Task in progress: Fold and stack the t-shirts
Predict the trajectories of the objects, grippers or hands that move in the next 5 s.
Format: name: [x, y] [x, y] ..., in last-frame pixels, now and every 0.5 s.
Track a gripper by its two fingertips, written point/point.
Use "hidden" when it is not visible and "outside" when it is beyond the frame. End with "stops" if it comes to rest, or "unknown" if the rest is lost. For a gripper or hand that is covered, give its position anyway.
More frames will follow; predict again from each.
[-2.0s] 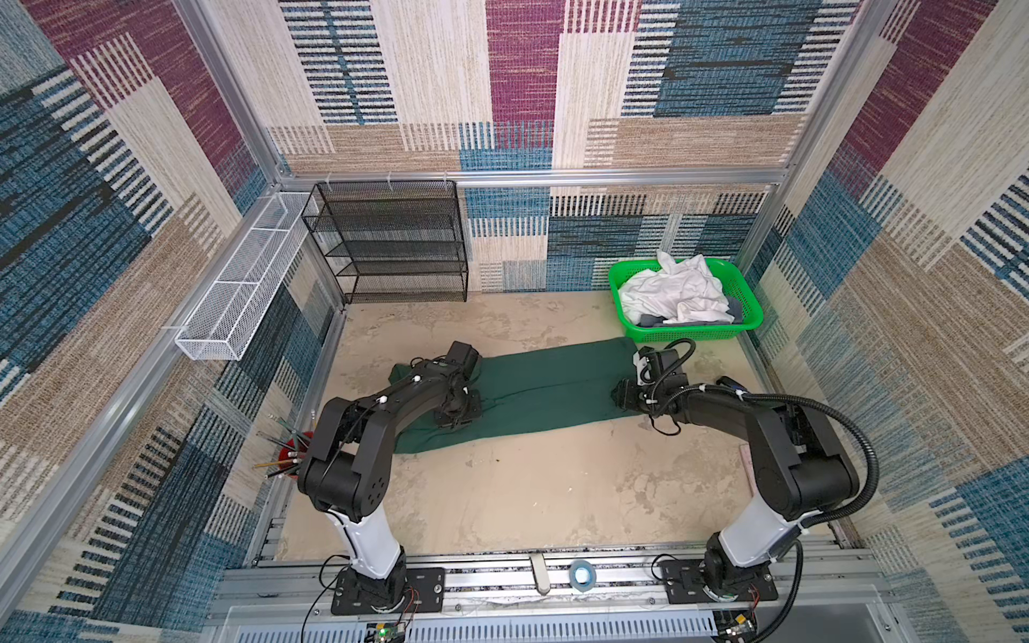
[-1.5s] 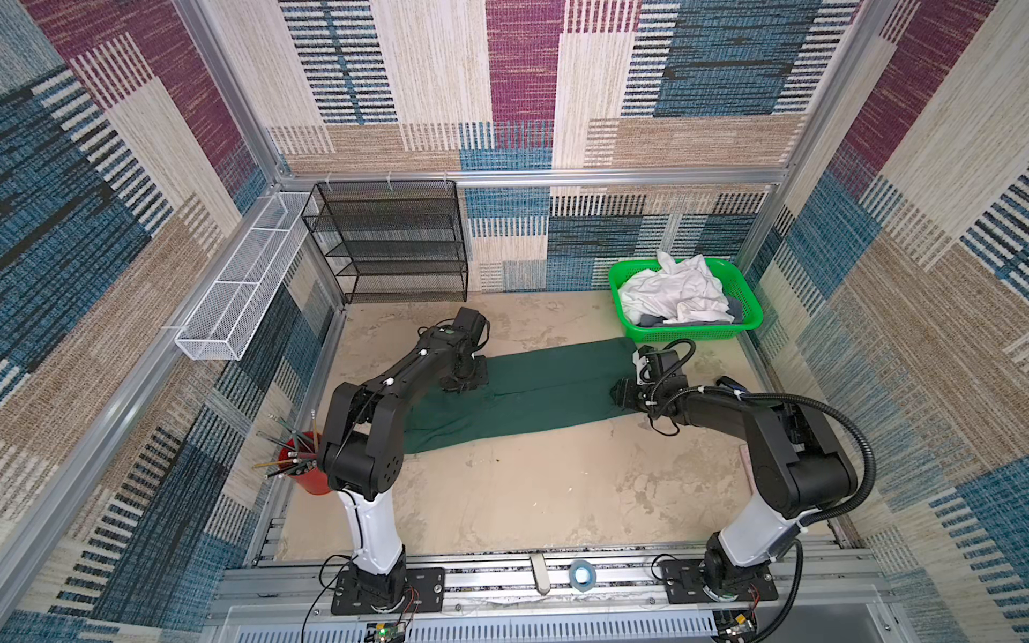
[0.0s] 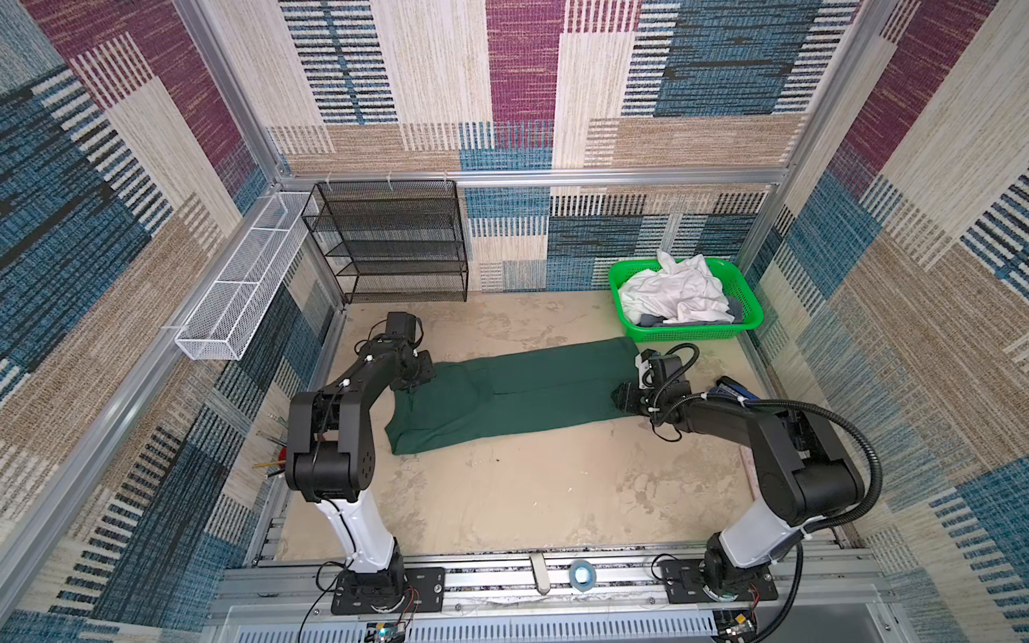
dark green t-shirt: [513, 395] [513, 395] [513, 395] [513, 395] [512, 394] [516, 395] [519, 395] [531, 403] stops
left gripper: [415, 384]/[404, 386] [414, 381]/[404, 382] [413, 378]/[404, 379] [411, 376]/[406, 376] [407, 375]/[402, 375] [408, 410]/[403, 409] [408, 445]/[404, 444] [427, 423]/[418, 421] [471, 391]/[461, 389] [497, 381]/[485, 381] [501, 380]/[490, 380]

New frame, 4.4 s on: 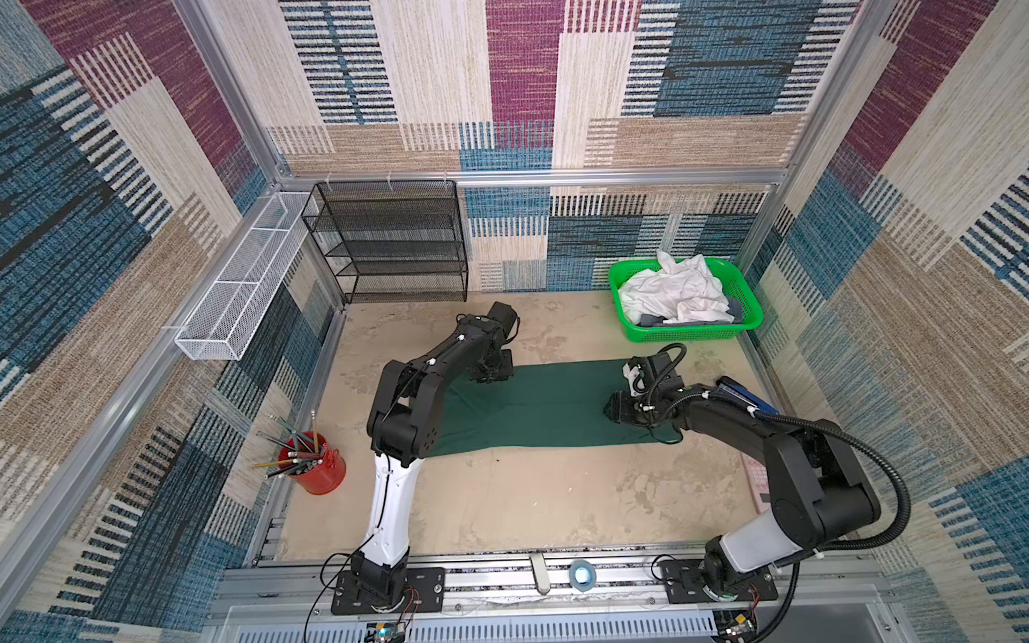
left gripper: [495, 381]/[484, 381] [502, 379]/[490, 379] [500, 381]/[490, 381] [488, 395]/[481, 394] [471, 411]/[466, 409] [444, 417]/[440, 414] [450, 377]/[445, 376] [464, 362]/[459, 361] [480, 391]/[473, 388] stops
right gripper: [605, 408]/[609, 416] [603, 410]/[608, 418] [601, 413]/[606, 420] [600, 406]/[604, 412] [599, 400]/[602, 405] [595, 404]/[598, 409] [582, 433]/[586, 438] [553, 464]/[558, 469] [568, 447]/[572, 452] [564, 444]/[568, 449] [562, 441]/[566, 448]

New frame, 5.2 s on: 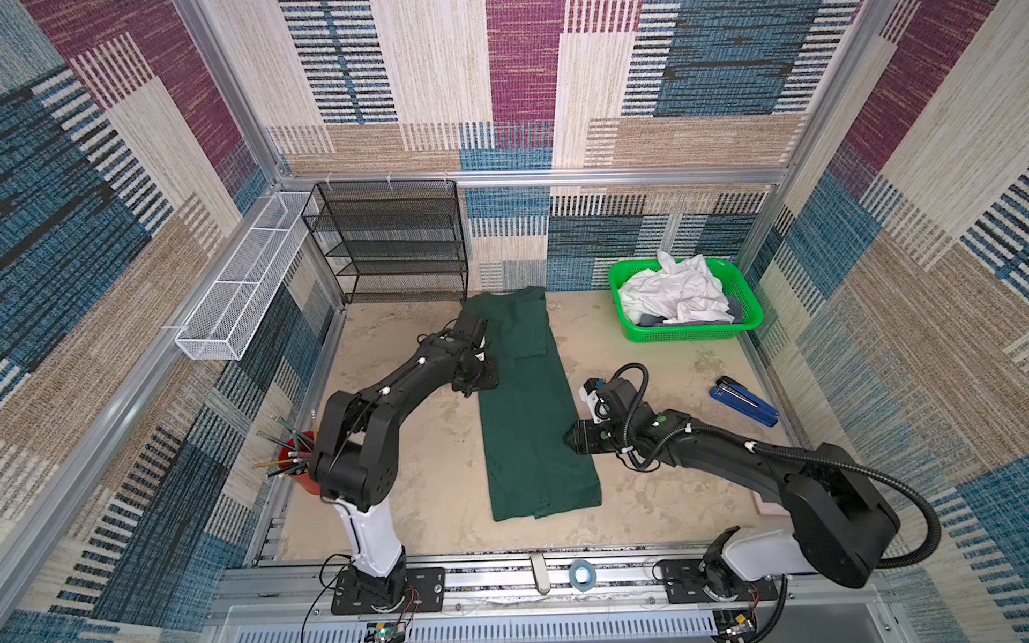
dark green t-shirt: [531, 408] [531, 408] [531, 408] [531, 408] [531, 408] [527, 405] [522, 400] [519, 391] [518, 377] stops
left gripper: [478, 392]/[469, 389] [495, 490]/[484, 497] [502, 498]/[490, 508] [506, 503]/[495, 511] [508, 507]/[503, 511] [503, 500]/[499, 503] [496, 490]/[493, 493] [491, 462]/[488, 466] [489, 409]/[486, 412] [489, 384]/[486, 387] [486, 382]/[481, 386]
right gripper: [564, 437]/[569, 445] [597, 484]/[601, 495] [588, 489]/[595, 498] [593, 492]/[598, 500] [593, 495]/[597, 499] [589, 477]/[592, 481] [584, 455]/[587, 459] [577, 426]/[580, 429] [568, 386]/[571, 389] [561, 367]/[564, 370] [555, 365]/[559, 370]

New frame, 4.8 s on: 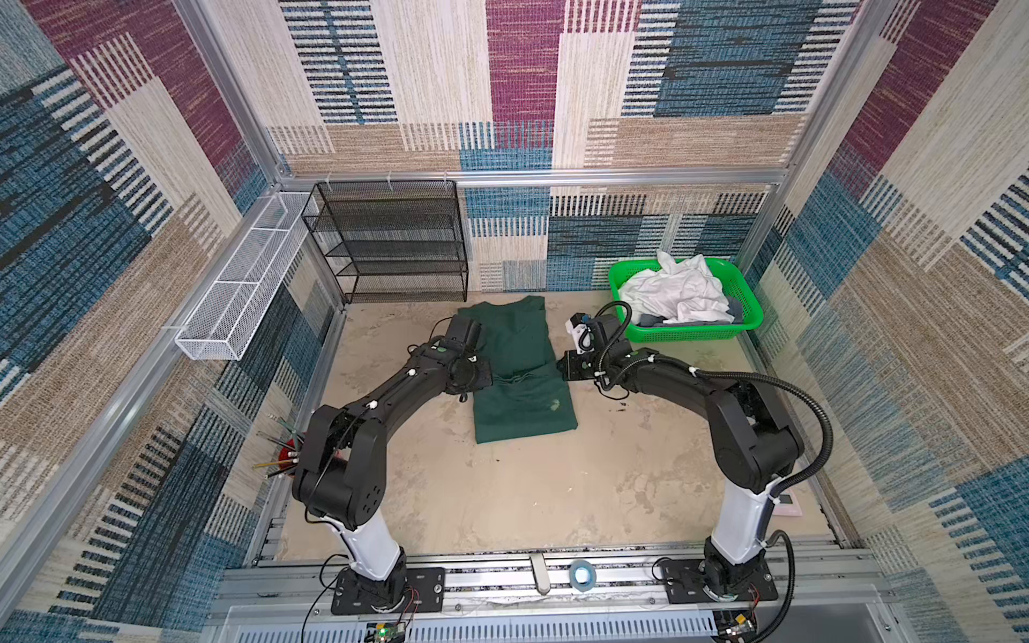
dark green t-shirt: [518, 371] [518, 371] [518, 371] [518, 371] [521, 387] [514, 412] stops
left gripper: [487, 383]/[484, 386] [484, 381]/[478, 387] [485, 407]/[480, 412] [485, 432]/[482, 436] [492, 458]/[489, 461] [481, 458]/[473, 465] [489, 418]/[479, 424] [490, 439]/[482, 445] [492, 460]/[486, 465] [494, 481]/[489, 485] [480, 489]/[473, 497]
right gripper: [556, 365]/[559, 368] [553, 365]/[559, 373] [559, 389]/[564, 396] [565, 413]/[568, 418] [572, 437]/[576, 442] [568, 421]/[572, 429] [531, 397]/[537, 405] [538, 418]/[544, 425] [546, 439]/[551, 446] [553, 460]/[558, 466] [562, 460]/[567, 468]

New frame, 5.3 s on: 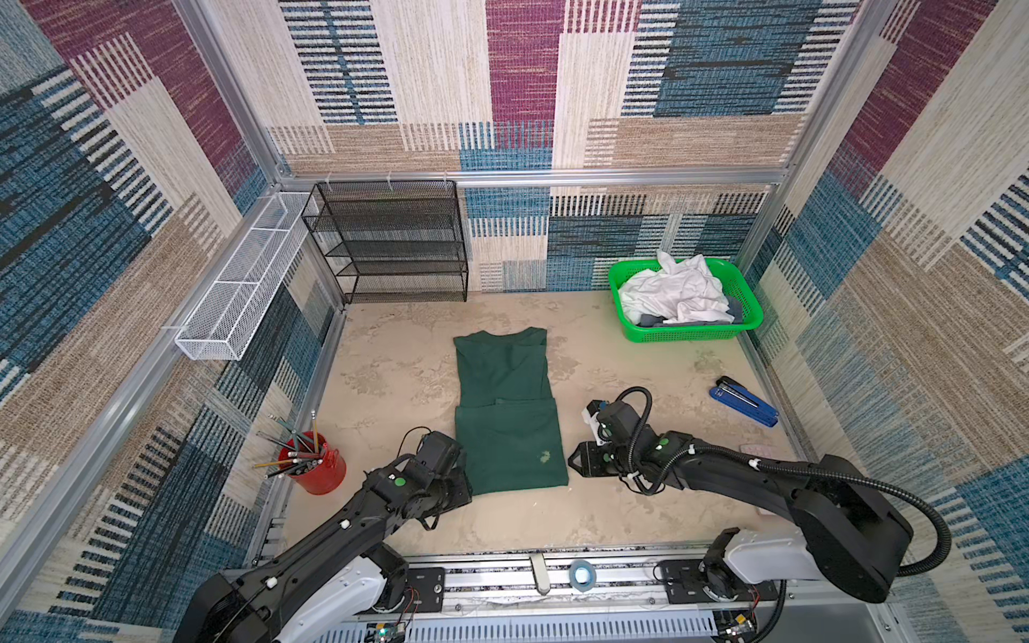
left gripper: [471, 494]/[463, 503] [473, 494]/[466, 501] [475, 494]/[470, 499] [475, 497]/[471, 501] [472, 501]/[469, 504] [471, 492]/[468, 495] [471, 477]/[468, 481] [472, 459]/[469, 463] [468, 446]/[465, 449] [465, 424]/[461, 428] [463, 402]/[460, 405]
right gripper: [568, 460]/[572, 469] [565, 468]/[569, 475] [562, 476]/[566, 481] [562, 480]/[565, 484] [564, 477]/[567, 480] [564, 462]/[568, 465] [568, 445]/[571, 448] [565, 423]/[568, 427] [557, 406]/[561, 409] [555, 391]/[558, 394] [552, 375]/[555, 378]

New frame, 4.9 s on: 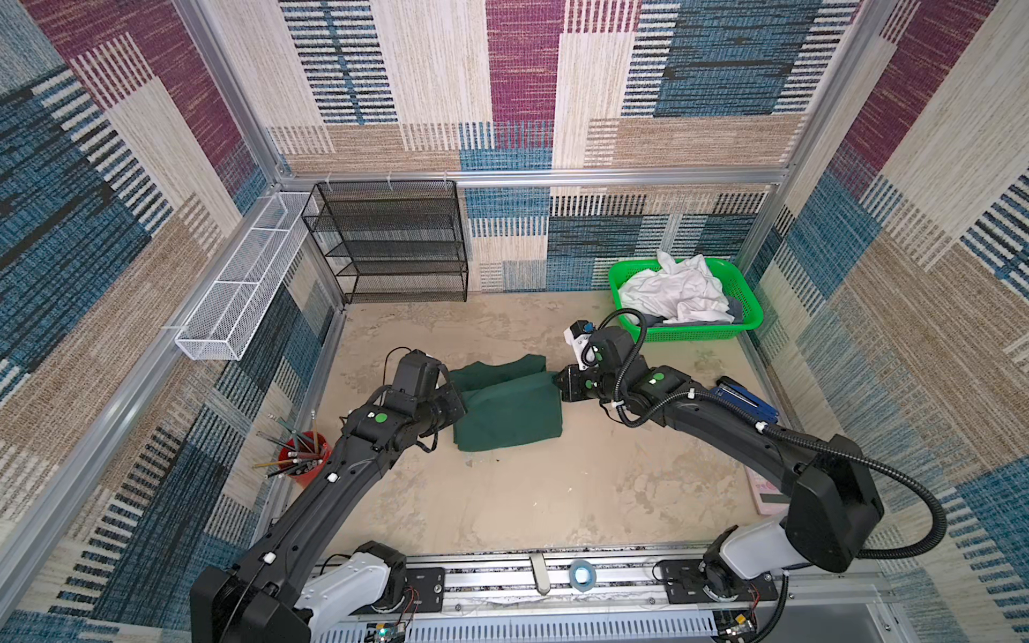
dark green t-shirt: [506, 405] [506, 400] [505, 397] [505, 393] [505, 384] [506, 388] [512, 405] [518, 422] [523, 436] stops
left gripper: [463, 405]/[460, 408] [465, 387]/[461, 391] [463, 381]/[460, 384] [463, 373]/[460, 376] [466, 364]/[463, 369] [479, 377]/[474, 387] [480, 387]/[476, 395] [480, 397]/[477, 402] [481, 404]/[478, 407] [485, 399]/[482, 402] [489, 391]/[486, 394]
right gripper: [553, 378]/[556, 381] [548, 363]/[551, 367] [543, 355]/[547, 358] [541, 352]/[544, 355] [538, 349]/[542, 353] [535, 368]/[543, 378] [543, 377]/[549, 385] [550, 387]/[555, 393] [556, 394]/[559, 399] stops

